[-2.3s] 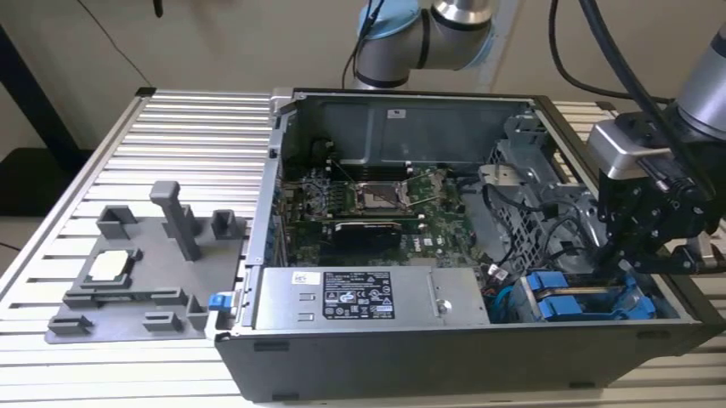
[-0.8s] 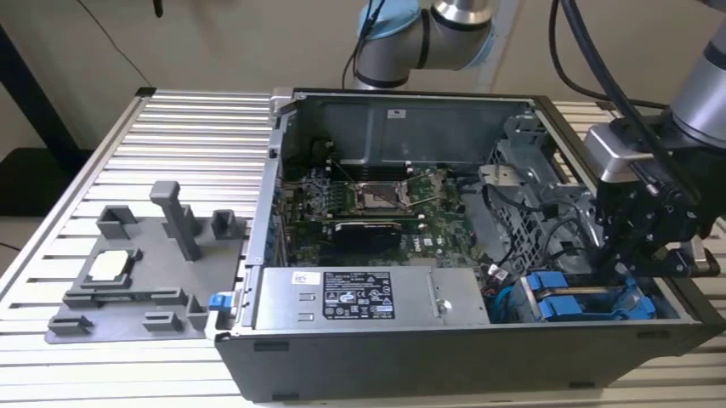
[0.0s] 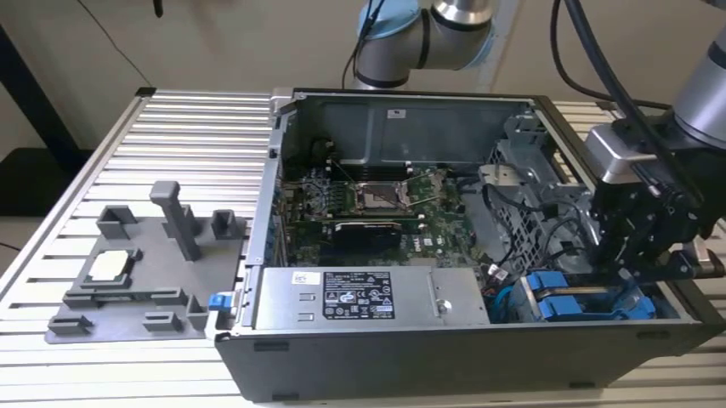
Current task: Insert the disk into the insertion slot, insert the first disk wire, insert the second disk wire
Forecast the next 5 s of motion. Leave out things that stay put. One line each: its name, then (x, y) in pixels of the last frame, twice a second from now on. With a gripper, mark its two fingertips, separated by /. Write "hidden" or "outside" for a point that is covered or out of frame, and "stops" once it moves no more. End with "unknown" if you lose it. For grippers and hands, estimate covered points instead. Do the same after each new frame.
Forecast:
gripper: (600, 261)/(613, 280) (606, 255)/(619, 274) (615, 245)/(629, 263) (619, 235)/(634, 254) (617, 229)/(632, 248) (612, 227)/(626, 246) (612, 227)/(626, 246) (606, 221)/(620, 239) (599, 216)/(612, 234) (591, 211)/(603, 228) (580, 206)/(592, 224)

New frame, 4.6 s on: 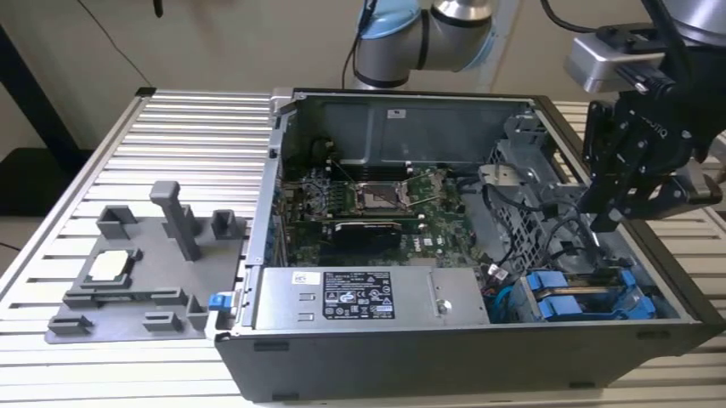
gripper: (589, 210)/(601, 227) (578, 205)/(590, 222) (567, 200)/(578, 217) (558, 195)/(568, 211) (552, 194)/(563, 210) (551, 198)/(562, 213) (551, 203)/(563, 217) (548, 199)/(560, 213) (547, 198)/(559, 211) (544, 198)/(556, 212) (539, 199)/(552, 213)

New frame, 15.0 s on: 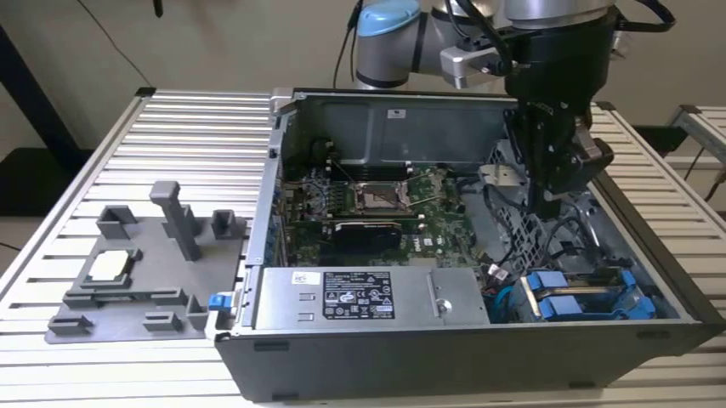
black power cable: (509, 213) (511, 213) (512, 213) (514, 214) (519, 217) (525, 221) (532, 224) (539, 228) (546, 231) stops
gripper: (541, 209)/(548, 216) (543, 210)/(546, 214) (543, 211)/(546, 214) (543, 212)/(547, 215) (549, 219)/(553, 222) (558, 228)/(562, 232) (568, 238)/(572, 242) (578, 247)/(583, 252) (590, 257)/(595, 262) (602, 267)/(607, 272) (604, 268)/(609, 273)

